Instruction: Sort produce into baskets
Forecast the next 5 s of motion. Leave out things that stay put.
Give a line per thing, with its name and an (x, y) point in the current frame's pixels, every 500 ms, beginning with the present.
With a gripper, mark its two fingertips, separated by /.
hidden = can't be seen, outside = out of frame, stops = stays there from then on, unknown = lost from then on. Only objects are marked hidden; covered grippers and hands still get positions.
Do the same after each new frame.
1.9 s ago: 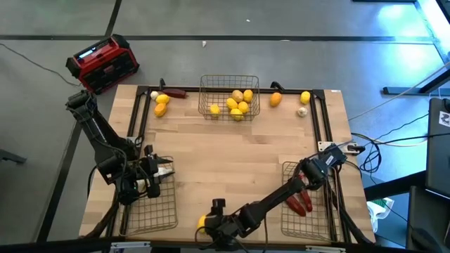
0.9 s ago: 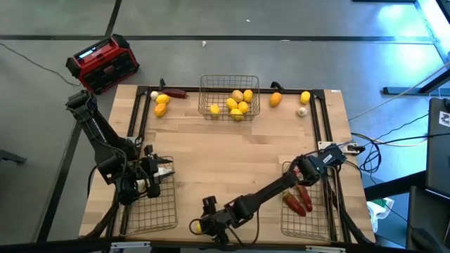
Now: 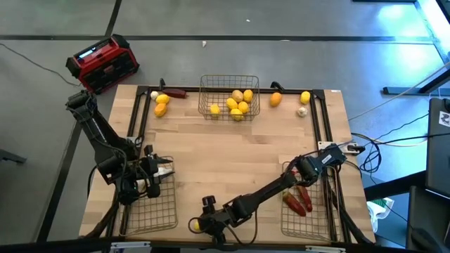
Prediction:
yellow lemon: (200, 225) hidden hidden hidden hidden (226, 85) (226, 89) (223, 92) (218, 94) stops
robot's left gripper: (173, 162)/(174, 172) (173, 162)/(174, 172) (173, 162)/(174, 172) (171, 149)/(172, 159) (171, 132)/(175, 141) (172, 119)/(176, 127) (182, 133)/(183, 143) stops
robot's right gripper: (203, 229)/(200, 218) (209, 218)/(209, 208) (216, 187)/(218, 177) (229, 145)/(232, 137) (231, 104)/(235, 96) (227, 89)/(231, 83) (225, 94)/(230, 88) (224, 95)/(230, 87) (231, 90)/(238, 81) (260, 88)/(268, 78) (275, 88)/(285, 80)

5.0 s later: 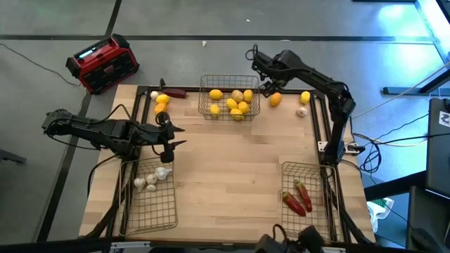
yellow lemon: (216, 94) (215, 94) (214, 94) (212, 94) (208, 94) stops
dark wire basket: (229, 98) (228, 98) (228, 98) (226, 98) (222, 98) stops
robot's right gripper: (275, 88)/(285, 80) (278, 102)/(289, 97) (264, 108)/(275, 106) (270, 100)/(282, 100) (271, 99)/(282, 99) (268, 99)/(279, 100) (271, 100)/(282, 101) (270, 105)/(280, 105) (274, 105)/(276, 105) (268, 106)/(270, 105) (270, 101)/(274, 101)

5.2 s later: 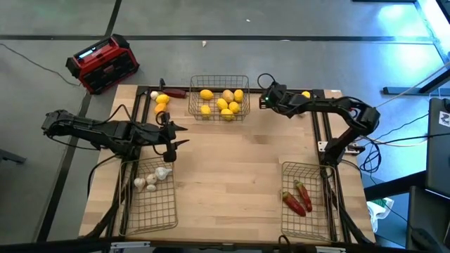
orange mango: hidden hidden hidden hidden hidden (270, 87) (252, 81) (236, 84) (226, 84) (219, 82) (223, 88)
robot's right gripper: (271, 100)/(279, 99) (268, 97)/(283, 98) (270, 96)/(283, 97) (269, 100)/(280, 100) (271, 100)/(278, 100) (267, 96)/(274, 96) (250, 86)/(257, 84) (235, 90)/(240, 86) (218, 88)/(224, 82) (219, 88)/(225, 83) (228, 98)/(233, 93)

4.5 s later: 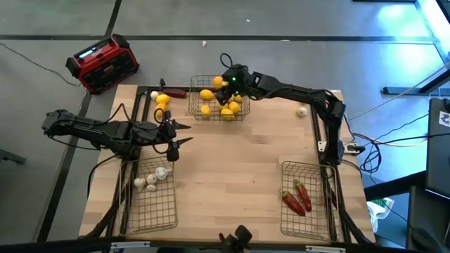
orange mango: (219, 82) (223, 88) (227, 94) (229, 94) hidden (232, 94) stops
robot's left gripper: (191, 128)/(193, 138) (191, 129)/(193, 138) (191, 129)/(193, 138) (191, 129)/(193, 138) (191, 126)/(193, 136) (191, 115)/(195, 123) (176, 111)/(181, 117) (162, 102)/(169, 107) (153, 103)/(163, 110) (155, 104)/(165, 110) (156, 105)/(166, 111)
robot's right gripper: (219, 88)/(225, 83) (228, 98)/(233, 93) (230, 100)/(235, 95) (227, 102)/(236, 94) (221, 96)/(230, 85) (219, 106)/(224, 92) (223, 131)/(230, 118) (217, 139)/(223, 125) stops

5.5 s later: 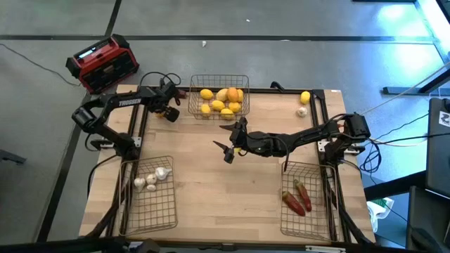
orange mango: (160, 110) (160, 110) (161, 104) (170, 91) (192, 87) (207, 88) (206, 93) (206, 96) (206, 98) (206, 101) (206, 103)
robot's left gripper: (157, 106)/(166, 113) (159, 107)/(165, 112) (159, 104)/(165, 108) (167, 91)/(174, 96) (190, 88)/(196, 93) (205, 87)/(210, 92) (208, 94)/(213, 99) (204, 91)/(211, 97) (202, 87)/(209, 94) (177, 81)/(186, 89) (167, 83)/(176, 91)

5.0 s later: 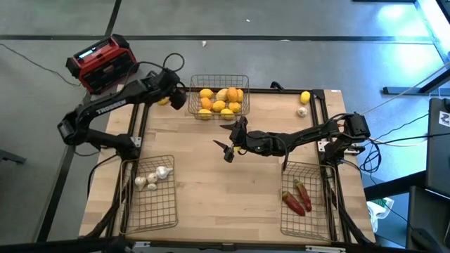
yellow lemon: (162, 100) (162, 100) (162, 100) (162, 100) (161, 100) (162, 100) (162, 100) (162, 100) (166, 95) (176, 85) (198, 88)
robot's left gripper: (167, 83)/(176, 91) (162, 93)/(170, 101) (160, 95)/(168, 102) (159, 93)/(167, 100) (157, 96)/(165, 103) (159, 96)/(167, 103) (161, 95)/(168, 102) (161, 96)/(167, 103) (163, 94)/(168, 100) (172, 86)/(178, 91) (198, 86)/(202, 92)

